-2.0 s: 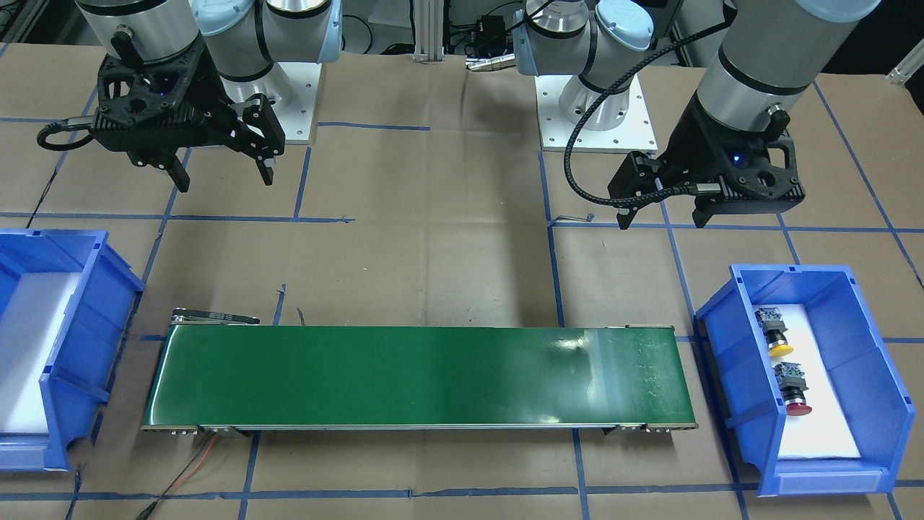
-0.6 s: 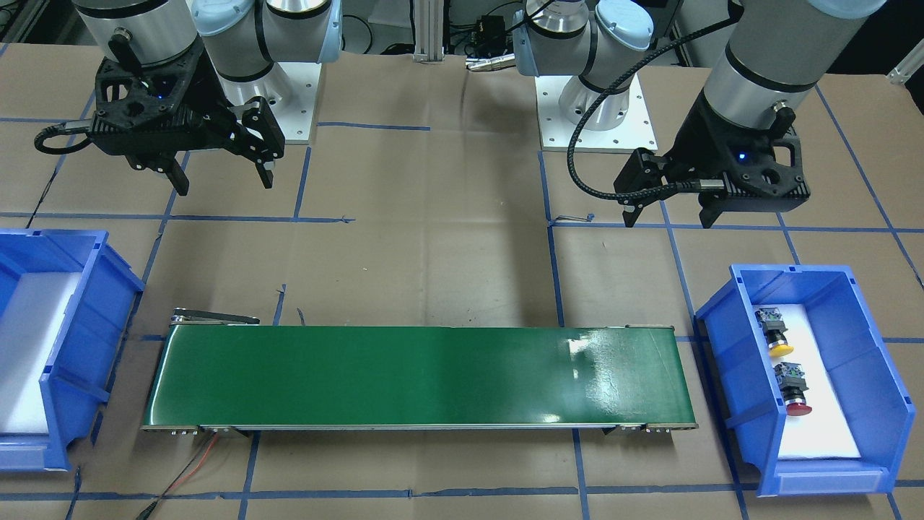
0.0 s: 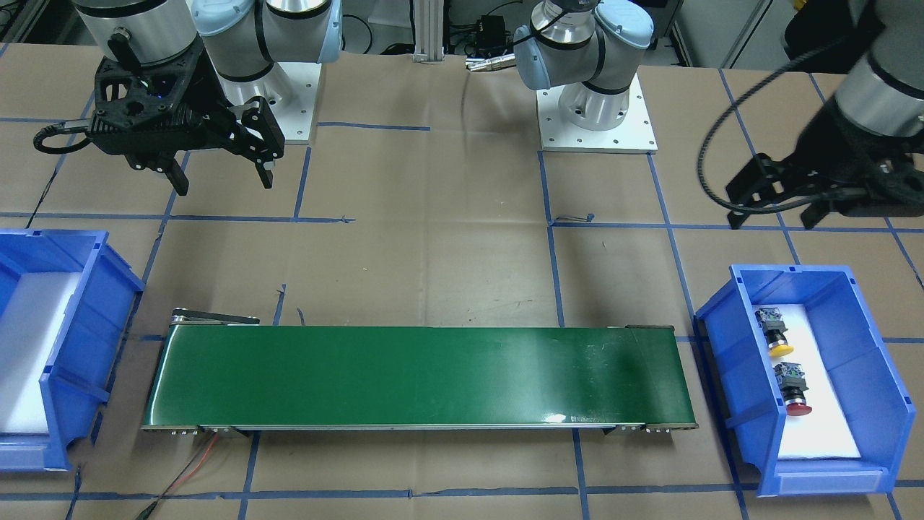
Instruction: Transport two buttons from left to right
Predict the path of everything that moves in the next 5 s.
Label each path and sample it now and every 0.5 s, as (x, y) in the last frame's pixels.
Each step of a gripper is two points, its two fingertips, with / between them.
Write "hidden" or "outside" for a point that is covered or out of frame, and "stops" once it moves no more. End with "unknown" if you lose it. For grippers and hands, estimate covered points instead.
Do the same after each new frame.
yellow push button: (774, 331) (774, 331) (774, 331) (774, 331) (774, 331) (774, 331) (781, 330) (812, 325) (833, 318) (741, 341) (641, 365)
robot's left gripper: (798, 225)/(731, 225) (871, 238)/(811, 239) (867, 294)/(813, 296) (825, 320)/(775, 322) (795, 327)/(747, 329) (786, 329)/(742, 330) (782, 333)/(761, 334) (825, 326)/(803, 327) (833, 319)/(808, 320) (709, 335)/(685, 340) (642, 358)/(620, 363)

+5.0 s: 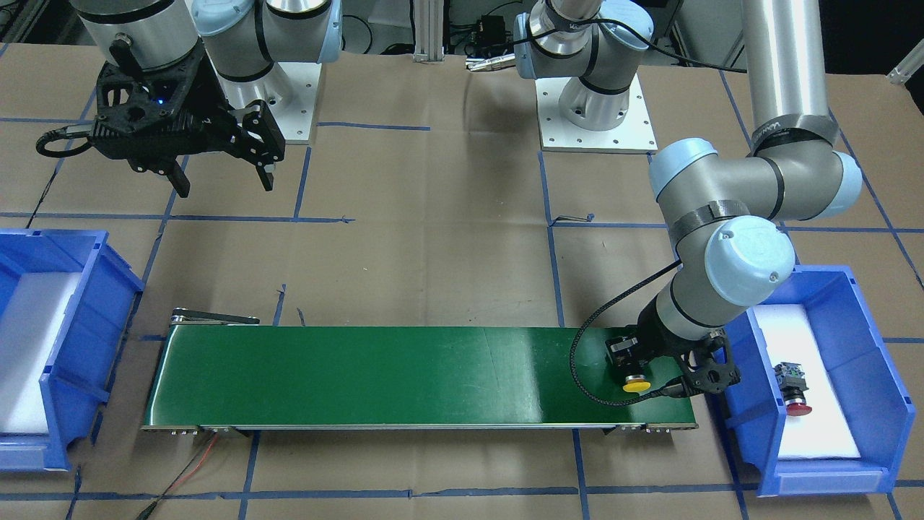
yellow push button: (632, 367) (619, 367) (606, 367) (593, 367) (577, 367) (562, 367) (546, 367) (532, 367) (518, 367) (502, 367) (488, 367)
red push button: (793, 389) (793, 389) (793, 389) (793, 389) (793, 389) (793, 389) (793, 389) (793, 389) (793, 389) (803, 389) (819, 378)
robot's left gripper: (640, 358)/(619, 364) (646, 359)/(612, 368) (675, 327)/(620, 339) (726, 308)/(665, 314) (818, 323)/(759, 324) (866, 341)/(810, 338) (851, 368)/(797, 365) (822, 382)/(772, 380) (815, 387)/(767, 386) (808, 392)/(785, 391) (825, 387)/(801, 386)

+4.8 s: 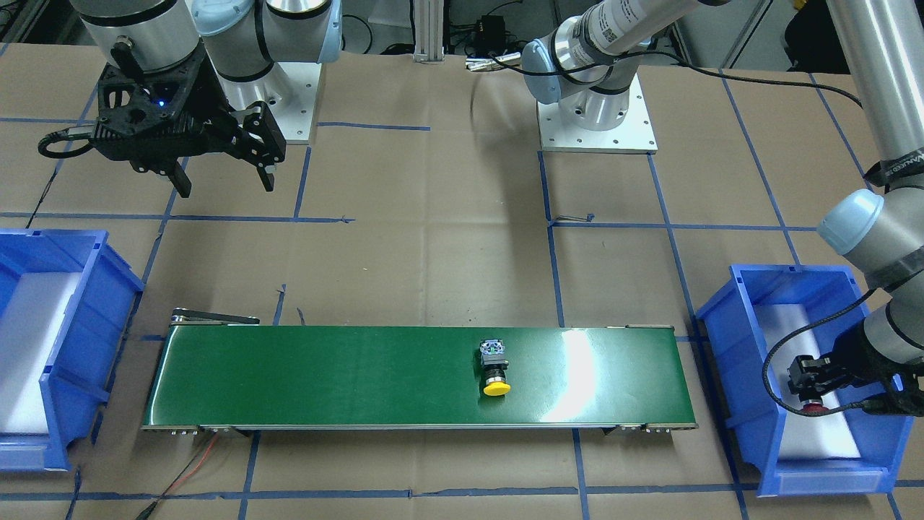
yellow push button: (494, 367) (481, 367) (469, 367) (454, 367) (438, 367) (421, 367) (403, 367) (385, 367) (367, 367) (348, 367) (332, 367)
red push button: (808, 389) (830, 367) (851, 345) (818, 343) (762, 351) (710, 360) (662, 368) (641, 371) (631, 371) (611, 371) (597, 370)
robot's left gripper: (815, 391)/(791, 390) (842, 371)/(817, 370) (865, 338)/(838, 337) (821, 342)/(794, 342) (742, 349)/(715, 352) (686, 354)/(661, 359) (656, 366)/(632, 370) (652, 365)/(628, 369) (680, 362)/(628, 372) (695, 324)/(637, 334) (685, 234)/(622, 240)
robot's right gripper: (268, 187)/(193, 192) (268, 187)/(192, 192) (268, 187)/(192, 192) (268, 187)/(192, 192) (268, 187)/(192, 192) (268, 187)/(193, 192) (269, 188)/(194, 193) (271, 204)/(197, 209) (272, 209)/(198, 214) (277, 251)/(205, 255) (293, 323)/(225, 326)

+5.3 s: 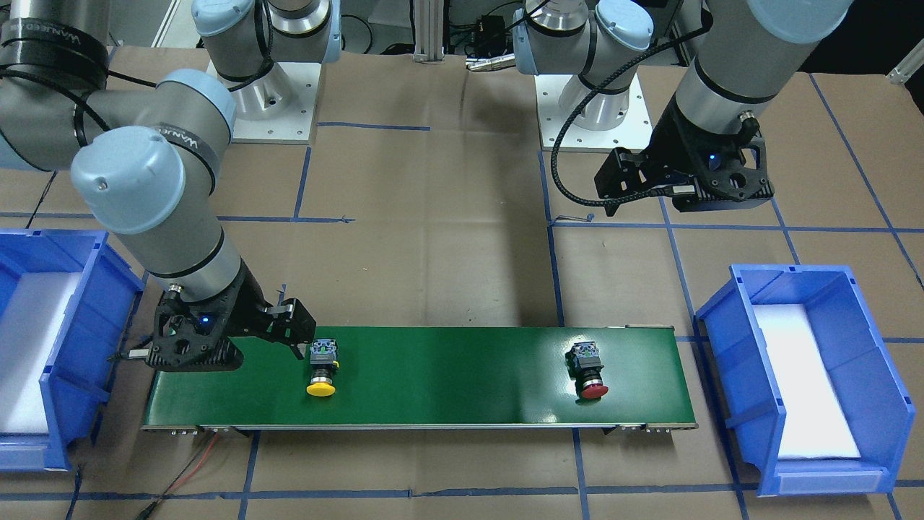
yellow push button: (322, 367) (306, 368) (265, 368) (221, 367) (176, 367) (124, 347) (72, 326) (26, 308) (42, 315) (52, 319) (52, 319)
red push button: (588, 370) (573, 370) (558, 370) (542, 371) (527, 371) (512, 371) (497, 371) (482, 371) (466, 371) (451, 371) (436, 371)
robot's right gripper: (301, 350)/(236, 352) (313, 354)/(254, 355) (317, 345)/(262, 345) (285, 354)/(254, 354) (205, 351)/(175, 350) (39, 300)/(6, 298) (14, 290)/outside (51, 296)/(24, 296) (69, 305)/(43, 305) (77, 306)/(37, 305) (43, 303)/outside

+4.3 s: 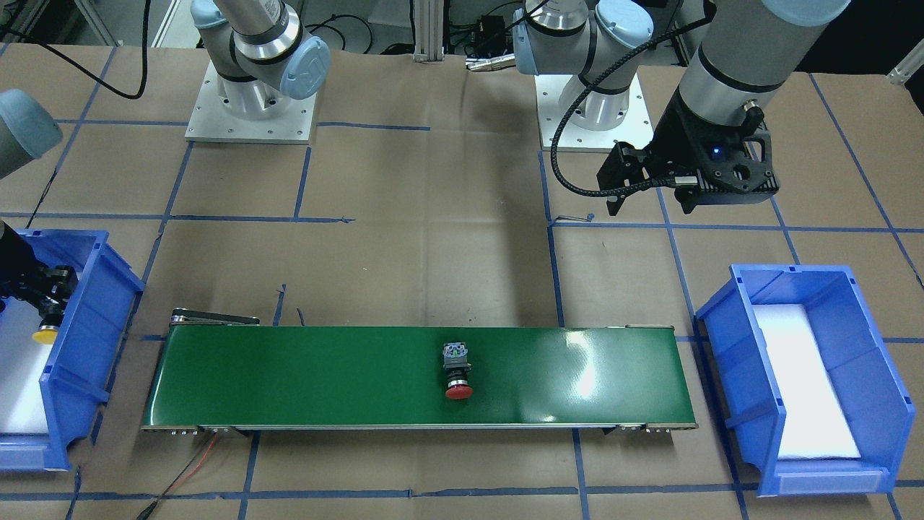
red push button: (456, 371) (441, 371) (426, 371) (411, 371) (396, 371) (381, 371) (366, 371) (351, 371) (336, 371) (327, 371) (311, 372)
robot's right gripper: (74, 306)/(45, 306) (67, 304)/(7, 302) outside (36, 280)/outside (165, 283)/(88, 279) (248, 270)/(171, 266) (270, 273)/(195, 270) (277, 285)/(204, 283) (294, 322)/(225, 322) (303, 347)/(238, 347) (307, 353)/(244, 353)

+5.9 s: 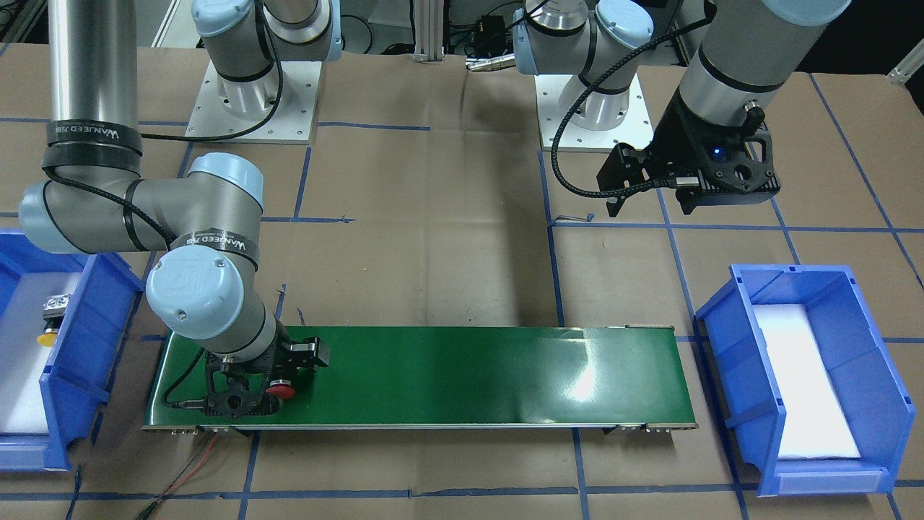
red push button: (283, 373) (185, 356) (88, 339) (1, 326) (1, 348) (1, 371) (4, 383) (16, 389) stops
robot's right gripper: (313, 363)/(256, 364) (285, 365)/(257, 365) (203, 347)/(172, 347) (15, 312)/outside outside (16, 364)/outside (37, 375)/(10, 377) (48, 385)/(11, 387) (42, 383)/outside outside (46, 268)/outside

